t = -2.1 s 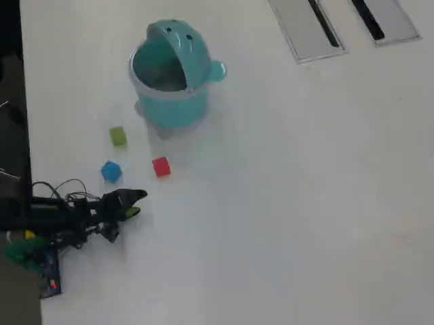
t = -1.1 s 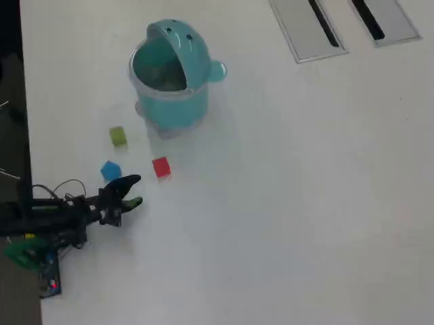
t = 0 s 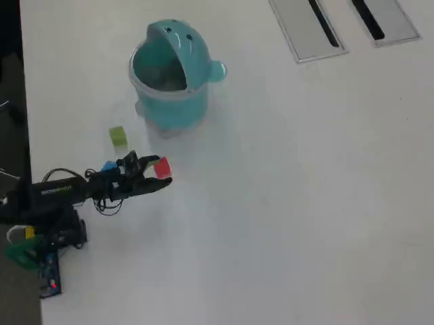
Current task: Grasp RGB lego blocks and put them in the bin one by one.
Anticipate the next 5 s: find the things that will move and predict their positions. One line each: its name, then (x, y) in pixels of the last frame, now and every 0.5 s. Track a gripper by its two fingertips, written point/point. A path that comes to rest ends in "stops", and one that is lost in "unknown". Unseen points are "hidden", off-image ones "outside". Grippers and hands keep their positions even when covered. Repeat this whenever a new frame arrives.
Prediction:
red block: (161, 167) (161, 167) (161, 167) (161, 167) (162, 166) (161, 158) (146, 111) (138, 54) (160, 92) (179, 85) (179, 85)
gripper: (158, 160)/(166, 174) (162, 154)/(170, 166) (150, 155)/(160, 165) (151, 164)/(161, 174) (150, 164)/(160, 174) (159, 157)/(165, 164) (123, 90)/(133, 96) (131, 37)/(142, 42) (141, 47)/(154, 52) (127, 43)/(142, 48) (101, 57)/(118, 59)

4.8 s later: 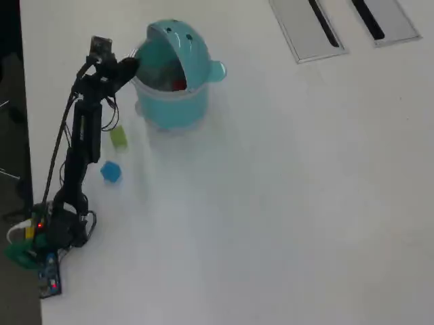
gripper: (111, 54)/(127, 57) (86, 51)/(103, 57) (79, 70)/(96, 76) (78, 84)/(95, 88) (87, 97)/(103, 97) (96, 120)/(110, 118) (103, 132)/(117, 131) (104, 134)/(118, 132) (106, 138)/(119, 136) (110, 137)/(119, 136) (98, 98)/(108, 98)

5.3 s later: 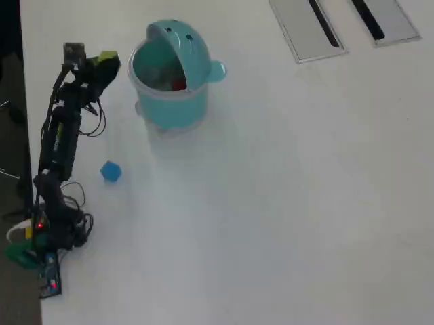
green block: (108, 59) (130, 49) hidden hidden hidden hidden hidden hidden hidden hidden hidden
blue block: (111, 172) (111, 172) (111, 172) (111, 172) (111, 172) (111, 172) (111, 172) (111, 172) (111, 172) (112, 172) (115, 139)
gripper: (97, 58)/(108, 58) (126, 47)/(136, 48) (133, 47)/(146, 48) (119, 54)/(134, 55) (102, 65)/(118, 67) (79, 121)/(96, 122) (83, 147)/(99, 148) (96, 160)/(111, 162) (99, 169)/(113, 171) (103, 171)/(113, 172) (104, 143)/(114, 144)

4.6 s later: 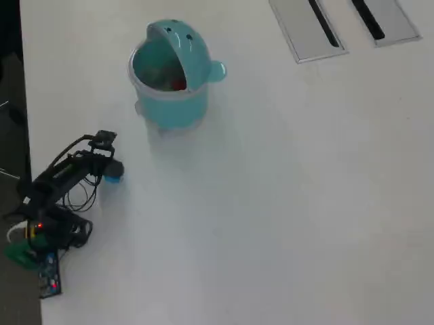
blue block: (113, 173) (115, 131) (119, 74) (127, 49) (147, 69) hidden hidden hidden hidden hidden hidden
gripper: (104, 171)/(113, 172) (105, 131)/(115, 132) (108, 74)/(118, 75) (116, 44)/(126, 44) (121, 46)/(131, 47) (120, 45)/(133, 46) (104, 47)/(118, 50) (96, 85)/(111, 89) (107, 104)/(120, 113) (131, 124)/(139, 140) (147, 141)/(148, 155)

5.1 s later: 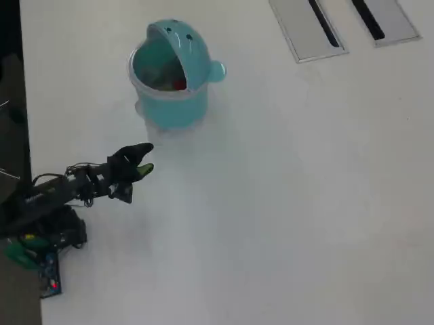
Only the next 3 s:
gripper: (151, 145)/(150, 159) (158, 168)/(155, 178) (151, 182)/(146, 192) (141, 190)/(136, 201) (141, 193)/(136, 204) (145, 202)/(139, 212) (146, 203)/(138, 212)

